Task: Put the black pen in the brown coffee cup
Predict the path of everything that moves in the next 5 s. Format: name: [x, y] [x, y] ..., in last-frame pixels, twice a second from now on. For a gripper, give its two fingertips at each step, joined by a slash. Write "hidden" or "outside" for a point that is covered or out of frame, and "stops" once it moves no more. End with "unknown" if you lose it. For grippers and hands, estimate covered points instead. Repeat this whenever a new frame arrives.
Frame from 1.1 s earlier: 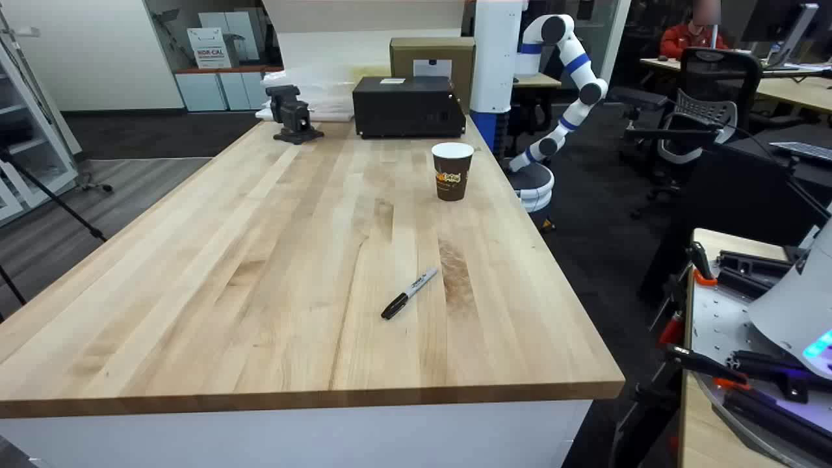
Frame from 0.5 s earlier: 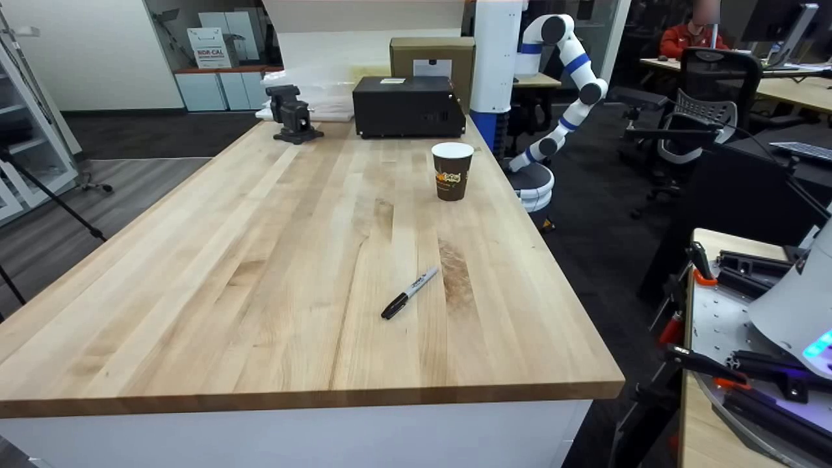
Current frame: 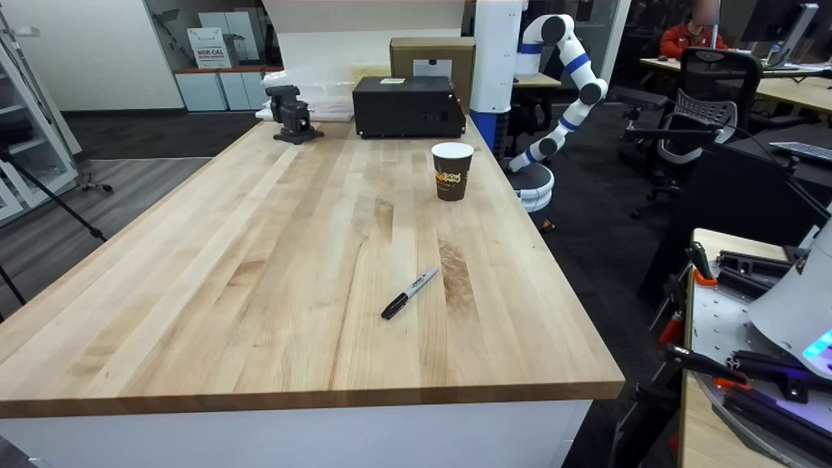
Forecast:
black and grey marker pen: [410, 294] [410, 294] [410, 294] [410, 294] [410, 294] [410, 294] [410, 294] [410, 294] [410, 294] [425, 293] [445, 269]
gripper: [584, 21]/[583, 21] [552, 60]/[558, 61] [500, 103]/[523, 109] [463, 156]/[504, 161] [446, 215]/[498, 215] [411, 221]/[458, 231] [423, 247]/[464, 260] [417, 271]/[456, 289] [419, 284]/[439, 296] [427, 284]/[433, 288] [466, 265]/[472, 267]

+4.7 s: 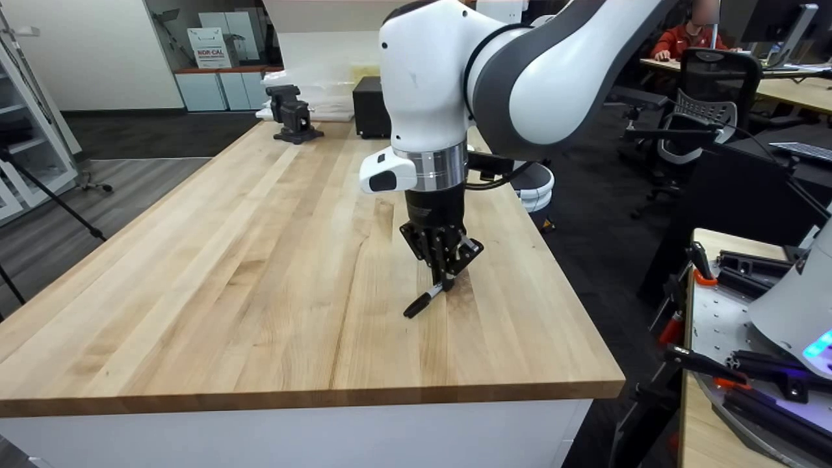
black and grey marker pen: [432, 292] [452, 257] [444, 198] [440, 157] [446, 127] [458, 125] [471, 127] [477, 132] [476, 132] [475, 131] [466, 144]
gripper: [440, 282]/[446, 285] [468, 249]/[473, 251] [453, 190]/[458, 193] [448, 146]/[451, 148] [457, 122]/[460, 124] [476, 113]/[478, 116] [487, 115]/[490, 118] [486, 127]/[489, 130] [485, 126]/[488, 129] [483, 122]/[485, 124] [480, 128]/[483, 132]

